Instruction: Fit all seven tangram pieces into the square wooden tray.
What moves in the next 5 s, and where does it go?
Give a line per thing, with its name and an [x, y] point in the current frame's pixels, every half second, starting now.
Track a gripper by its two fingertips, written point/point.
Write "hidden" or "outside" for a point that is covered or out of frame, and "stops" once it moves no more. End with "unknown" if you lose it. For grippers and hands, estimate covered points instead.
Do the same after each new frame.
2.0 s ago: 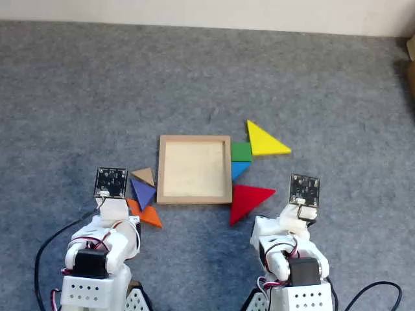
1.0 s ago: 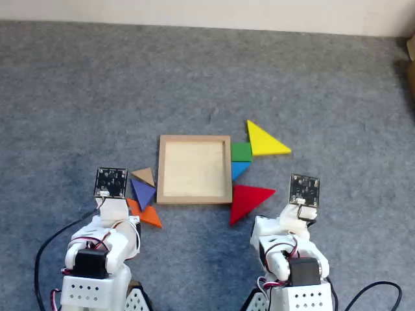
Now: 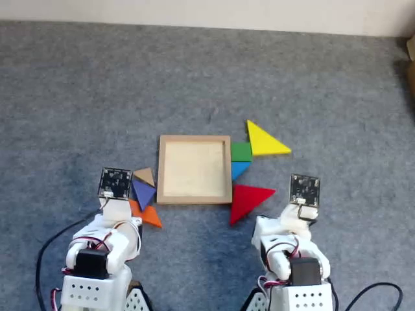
yellow large triangle: [264, 142] [264, 142] [264, 142] [264, 142] [264, 142] [264, 142] [270, 148] [283, 166] stops
left gripper: [117, 205]/[123, 205] [108, 202]/[114, 203] stops
right gripper: [269, 218]/[275, 218] [285, 196]/[290, 196] [295, 163]/[300, 163] [262, 130]/[268, 128] [255, 127]/[261, 126] [246, 135]/[252, 133] [259, 139]/[264, 137] [272, 150]/[278, 149] [266, 166]/[284, 158] [261, 171]/[296, 159] [265, 174]/[298, 163]

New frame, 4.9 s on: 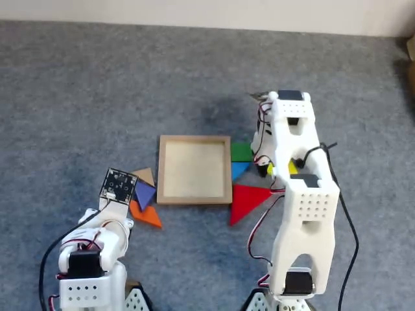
yellow large triangle: [283, 168] [287, 166] [289, 162] hidden [202, 149] [195, 153] [193, 148] stops
right gripper: [263, 175]/[298, 163] [269, 170]/[299, 161] [264, 163]/[294, 153] [239, 161]/[265, 145] [198, 166]/[211, 139] [193, 173]/[205, 143] [196, 166]/[211, 134] [217, 161]/[248, 138] [238, 157]/[285, 142] [239, 182]/[278, 170] [231, 221]/[257, 202]

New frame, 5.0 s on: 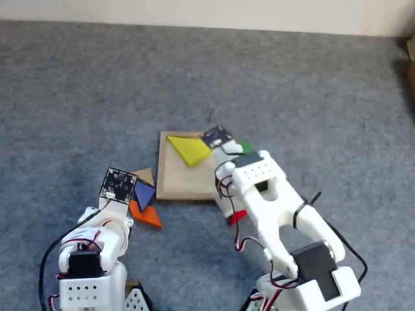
red large triangle: [247, 200] [263, 197] [279, 193] [283, 192] stops
right gripper: [231, 221]/[257, 202] [253, 215]/[274, 196] [276, 209]/[291, 190] [276, 197]/[296, 189] [270, 185]/[299, 186] [267, 185]/[301, 188] [266, 188]/[303, 193] [265, 190]/[302, 196] [266, 187]/[299, 191] [266, 186]/[300, 190] [265, 189]/[303, 193]

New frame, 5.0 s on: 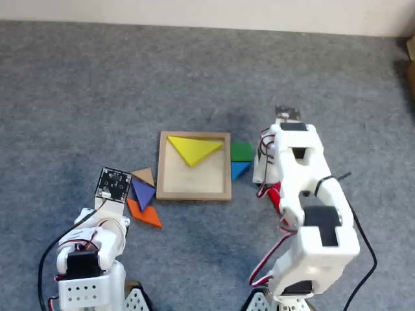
right gripper: [265, 189]/[303, 193] [265, 190]/[301, 193] [266, 188]/[299, 190] [266, 185]/[299, 187] [264, 190]/[301, 192] [264, 188]/[302, 191] [264, 184]/[300, 188] [264, 183]/[298, 185] [260, 185]/[298, 186] [259, 189]/[298, 189] [259, 192]/[296, 190]

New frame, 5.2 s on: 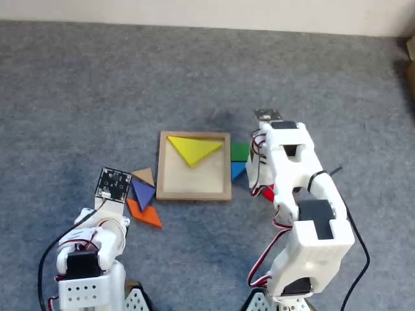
red large triangle: [279, 190] [278, 190] [278, 190] [270, 185] [257, 175] [243, 166] [223, 162] [216, 163] stops
right gripper: [259, 192]/[296, 190] [261, 193]/[298, 192] [262, 193]/[298, 192] [255, 187]/[288, 186] [241, 178]/[274, 175] [225, 169]/[258, 166] [204, 164]/[238, 163] [196, 163]/[232, 162] [197, 167]/[238, 162] [206, 172]/[240, 162] [206, 168]/[238, 158]

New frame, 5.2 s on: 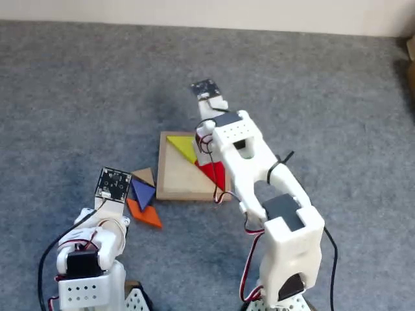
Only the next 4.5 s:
green square: [241, 152] [241, 152] [241, 152] [241, 152] [252, 155] [258, 156] [257, 156] [252, 148] [222, 158] [198, 170]
right gripper: [205, 165]/[237, 156] [224, 149]/[256, 142] [235, 142]/[269, 137] [235, 149]/[269, 144] [244, 155]/[270, 152] [249, 155]/[270, 153] [244, 156]/[267, 154] [240, 148]/[262, 144] [212, 161]/[231, 152] [189, 175]/[206, 163]

